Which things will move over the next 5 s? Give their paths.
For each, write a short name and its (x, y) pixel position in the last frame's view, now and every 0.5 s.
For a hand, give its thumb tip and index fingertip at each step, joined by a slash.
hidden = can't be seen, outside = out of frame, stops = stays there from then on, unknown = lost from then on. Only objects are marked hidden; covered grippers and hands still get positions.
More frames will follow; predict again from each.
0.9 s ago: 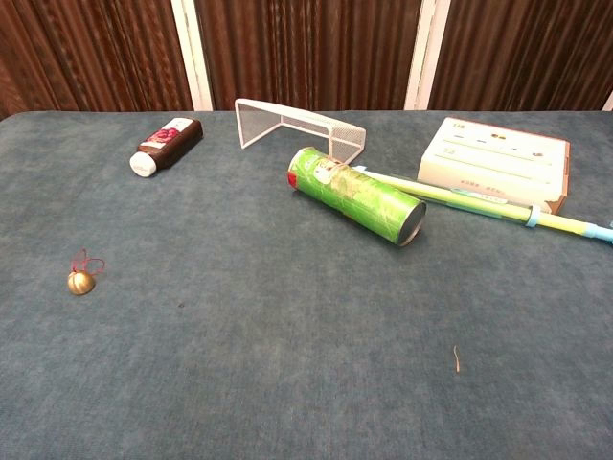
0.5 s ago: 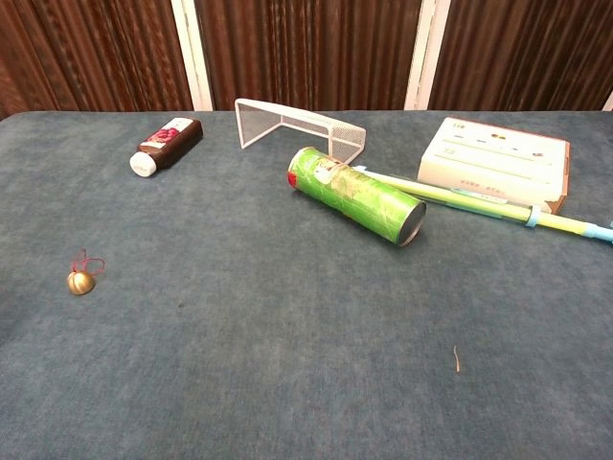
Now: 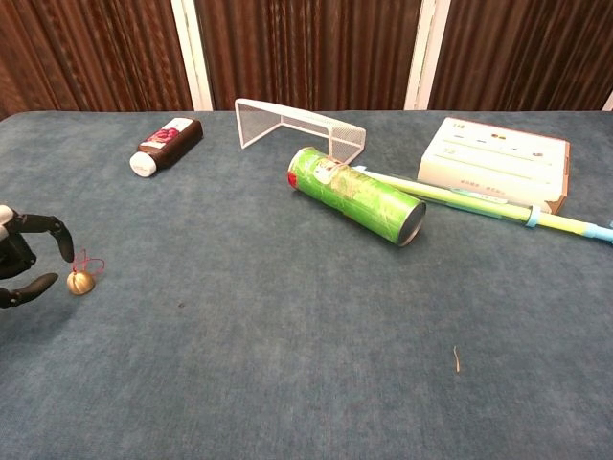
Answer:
small brass bell with red string: (81, 281) (81, 281) (81, 281) (81, 282) (81, 283) (81, 283) (81, 282) (80, 279) (71, 266) (68, 265) (73, 280)
black and white robot hand: (56, 276)/(70, 260) (64, 274)/(77, 260) (70, 277)/(77, 268) (73, 278)/(77, 271) (73, 279)/(75, 273) (74, 279)/(76, 274) (72, 279)/(74, 274) (71, 275)/(72, 270) (62, 263)/(63, 257) (58, 261)/(59, 255) (64, 276)/(66, 270)

